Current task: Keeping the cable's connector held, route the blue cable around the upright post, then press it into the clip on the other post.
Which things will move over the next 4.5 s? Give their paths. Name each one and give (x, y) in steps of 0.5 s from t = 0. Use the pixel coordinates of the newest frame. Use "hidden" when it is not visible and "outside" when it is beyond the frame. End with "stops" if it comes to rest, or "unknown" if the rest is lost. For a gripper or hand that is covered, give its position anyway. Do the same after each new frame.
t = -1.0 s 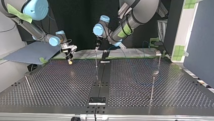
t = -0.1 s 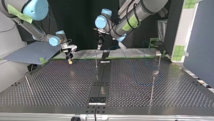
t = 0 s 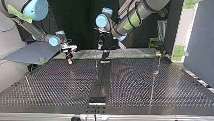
robot's left gripper: (99, 46) (101, 45) (105, 42) (109, 37) (112, 34) stops

